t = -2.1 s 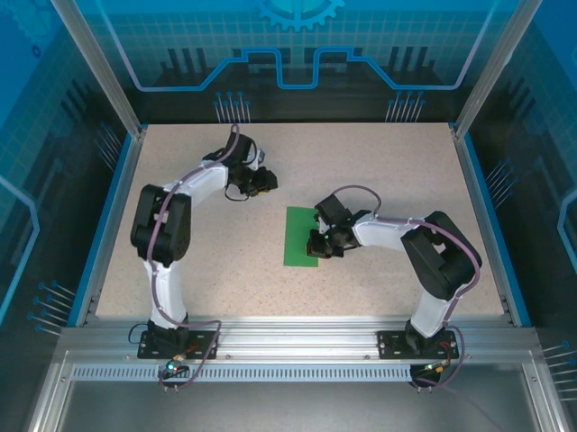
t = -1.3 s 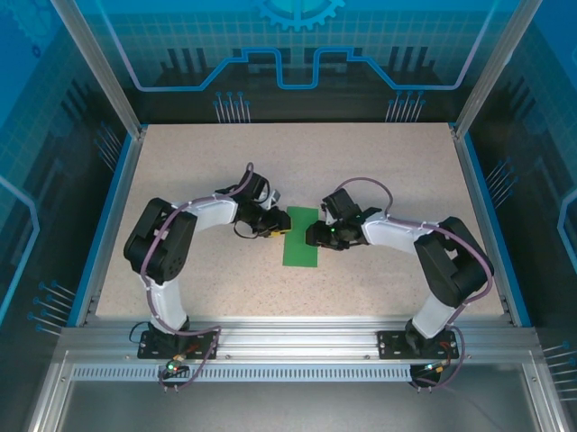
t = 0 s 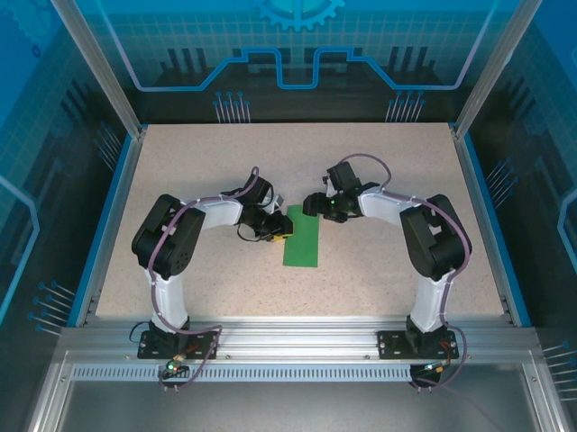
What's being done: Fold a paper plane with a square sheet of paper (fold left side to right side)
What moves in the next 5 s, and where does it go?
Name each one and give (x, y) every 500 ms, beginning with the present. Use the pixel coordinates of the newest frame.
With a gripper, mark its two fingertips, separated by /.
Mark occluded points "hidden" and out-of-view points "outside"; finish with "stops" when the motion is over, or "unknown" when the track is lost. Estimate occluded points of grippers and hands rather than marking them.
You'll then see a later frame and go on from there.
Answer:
robot's left gripper: (286, 237)/(292, 235) (286, 237)/(292, 235) (276, 234)/(289, 231) (277, 238)/(295, 244) (292, 247)/(311, 264) (299, 251)/(317, 271) (300, 254)/(308, 264) (303, 258)/(303, 258) (298, 249)/(299, 250) (291, 249)/(293, 250) (290, 251)/(291, 251)
robot's right gripper: (306, 211)/(324, 215) (303, 212)/(317, 216) (310, 214)/(312, 214) (311, 205)/(311, 205) (309, 207)/(309, 207) (309, 207)/(309, 207) (309, 207)/(309, 207) (308, 207)/(312, 209) (324, 212)/(331, 214) (315, 255)/(315, 255) (311, 260)/(311, 260)

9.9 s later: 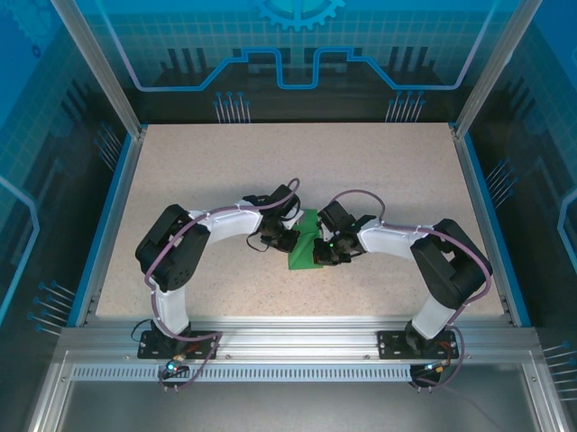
robot's left gripper: (289, 247)/(290, 248) (289, 247)/(290, 248) (290, 246)/(291, 247) (290, 247)/(291, 248) (290, 248)/(291, 248) (290, 248)/(291, 248) (290, 248)/(291, 248) (289, 248)/(291, 248) (285, 246)/(291, 249) (287, 247)/(293, 248) (298, 258)/(303, 258)
robot's right gripper: (317, 261)/(317, 261) (317, 261)/(317, 261) (317, 261)/(317, 261) (317, 262)/(317, 262) (317, 257)/(317, 257) (305, 239)/(305, 239) (302, 240)/(302, 240) (303, 242)/(303, 242) stops

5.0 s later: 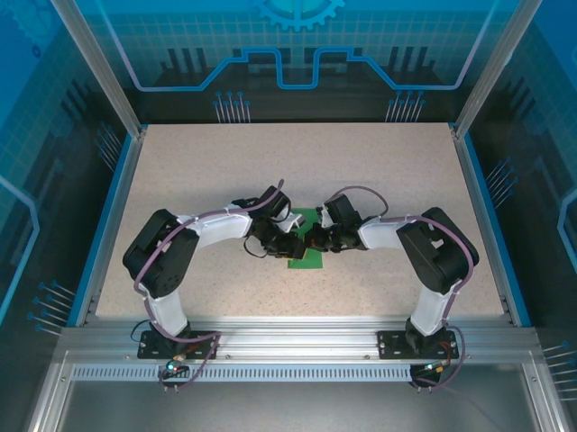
robot's right gripper: (305, 244)/(305, 244) (305, 244)/(305, 244) (305, 244)/(305, 244) (305, 244)/(305, 244) (305, 244)/(305, 244) (301, 253)/(301, 253) (301, 254)/(301, 254) (304, 252)/(304, 252) (313, 244)/(313, 244) (324, 235)/(324, 235) (316, 239)/(316, 239)

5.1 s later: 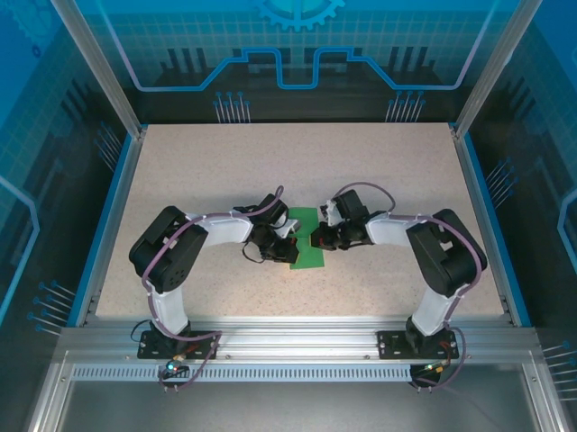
robot's left gripper: (295, 262)/(295, 262) (294, 263)/(295, 263) (302, 256)/(302, 256) (299, 261)/(299, 261) (295, 265)/(295, 265) (290, 270)/(290, 270) (279, 259)/(285, 259) (281, 244)/(293, 242) (291, 241)/(295, 240) (292, 238)/(292, 238) (289, 238)/(290, 238)
robot's right gripper: (311, 244)/(311, 244) (306, 245)/(306, 245) (306, 245)/(306, 245) (307, 245)/(307, 245) (307, 246)/(307, 246) (307, 246)/(307, 246) (309, 240)/(313, 241) (316, 235)/(332, 238) (311, 237)/(334, 244) (310, 237)/(330, 244) (300, 237)/(314, 242)

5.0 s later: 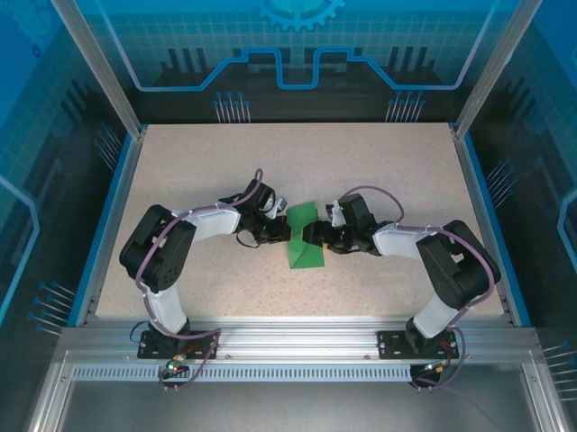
green paper sheet: (304, 236) (304, 235) (305, 225) (307, 179) (296, 167) (295, 166) (295, 166) (296, 169) (291, 186) (276, 196) (262, 228)
robot's left gripper: (289, 239)/(290, 239) (287, 238)/(291, 237) (265, 227)/(287, 222) (257, 199)/(276, 196) (273, 188)/(284, 188) (281, 186)/(285, 186) (282, 186)/(283, 186) (283, 188)/(283, 188) (281, 200)/(282, 200) (270, 217)/(270, 217) (261, 228)/(261, 228)
robot's right gripper: (303, 238)/(318, 244) (298, 238)/(304, 240) (302, 234)/(302, 234) (311, 190)/(311, 190) (300, 178)/(300, 178) (294, 176)/(294, 176) (294, 176)/(294, 175) (297, 178)/(298, 177) (329, 181)/(345, 182) (366, 210)/(396, 218) (376, 223)/(408, 232)

